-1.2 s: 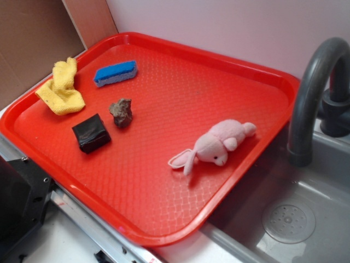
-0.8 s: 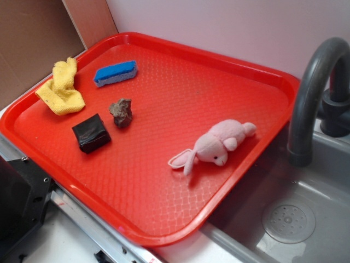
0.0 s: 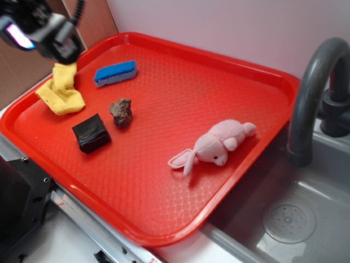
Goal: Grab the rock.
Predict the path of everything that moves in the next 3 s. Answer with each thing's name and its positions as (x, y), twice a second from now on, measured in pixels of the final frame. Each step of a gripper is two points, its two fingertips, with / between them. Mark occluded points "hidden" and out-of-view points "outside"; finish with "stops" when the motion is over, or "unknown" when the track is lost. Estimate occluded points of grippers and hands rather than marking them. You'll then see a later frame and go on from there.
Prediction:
pink plush bunny: (218, 144) (218, 144) (218, 144) (224, 145) (199, 121) (164, 90) (130, 59)
robot's right gripper: (43, 50)/(75, 58) (127, 89)/(161, 101) (173, 116)/(207, 133) (211, 140)/(246, 164) (217, 141)/(242, 158) (193, 125)/(212, 137) (119, 57)/(134, 63)

